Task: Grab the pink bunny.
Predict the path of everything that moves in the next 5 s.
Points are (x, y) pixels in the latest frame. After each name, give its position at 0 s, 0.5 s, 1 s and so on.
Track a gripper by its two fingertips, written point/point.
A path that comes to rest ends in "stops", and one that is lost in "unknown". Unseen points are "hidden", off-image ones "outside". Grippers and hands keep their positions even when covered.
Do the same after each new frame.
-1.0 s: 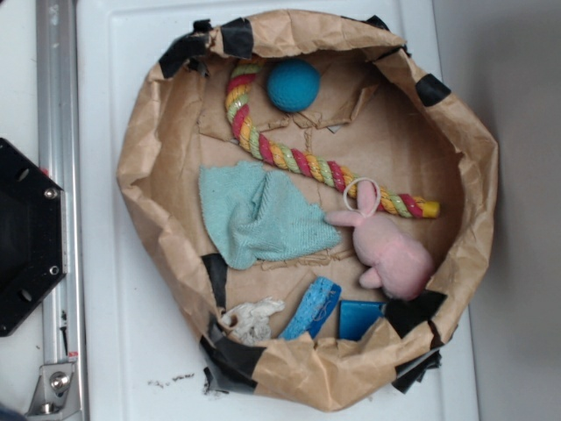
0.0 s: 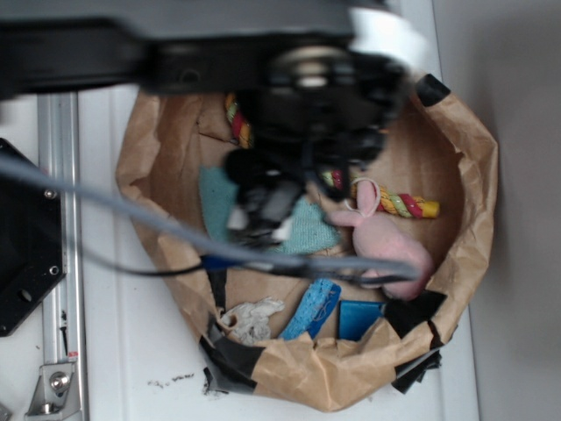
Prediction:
pink plush bunny: (389, 247) hidden hidden hidden (396, 251) (411, 257) (415, 263) (399, 254) (394, 251) (397, 253) (403, 258)
black robot gripper: (285, 136)/(346, 140) (307, 222)/(363, 223) (337, 281)/(390, 282) (369, 266)/(418, 266) (373, 215)/(425, 193) (375, 232)/(430, 205) (386, 246)/(434, 219) (331, 158)/(394, 150) (294, 123)/(368, 123) (331, 176)/(395, 169) (379, 235)/(431, 210)

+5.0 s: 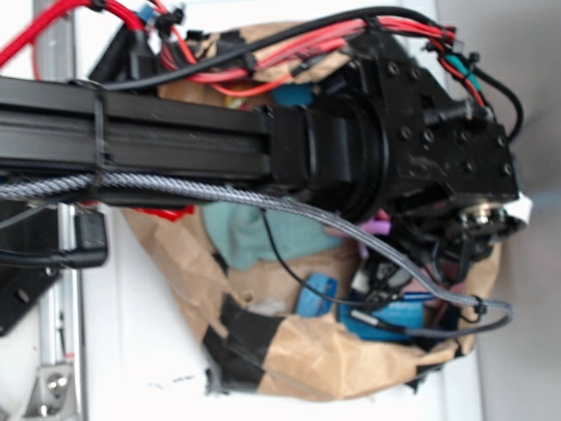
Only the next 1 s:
pink plush bunny: (403, 258) (402, 269) (383, 282)
multicolored twisted rope: (302, 165) (290, 166) (272, 166)
black robot gripper: (379, 235)/(431, 210) (380, 255)/(422, 237) (356, 269)/(396, 259)

